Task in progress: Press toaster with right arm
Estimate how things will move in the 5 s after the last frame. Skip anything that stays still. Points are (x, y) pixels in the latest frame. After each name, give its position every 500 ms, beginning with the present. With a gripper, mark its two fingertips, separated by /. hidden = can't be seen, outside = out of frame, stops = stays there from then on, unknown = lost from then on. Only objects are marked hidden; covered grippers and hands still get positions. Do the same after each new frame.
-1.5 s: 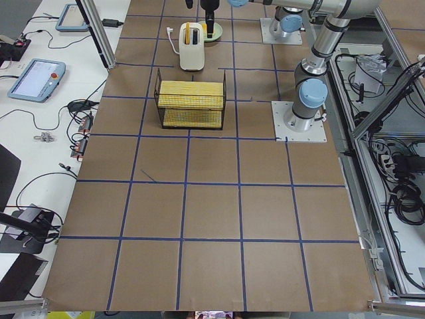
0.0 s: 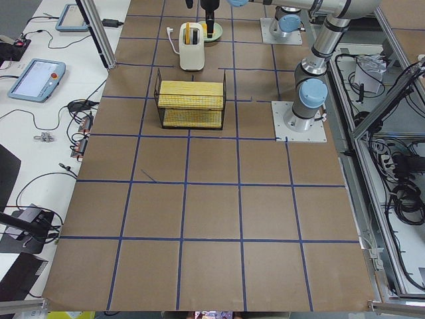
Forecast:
left gripper: outside outside outside (186, 20)/(187, 20) (188, 22)/(189, 22) (190, 24)/(191, 24) (191, 26)/(192, 26) (191, 28)/(192, 28) stops

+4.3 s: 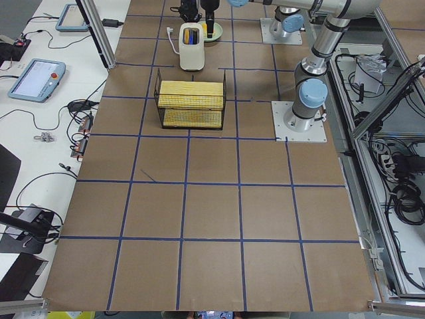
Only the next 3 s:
left gripper: (190, 31)/(191, 31) (190, 31)/(191, 31) (190, 29)/(191, 29) (192, 21)/(193, 21) (195, 14)/(197, 14) outside outside

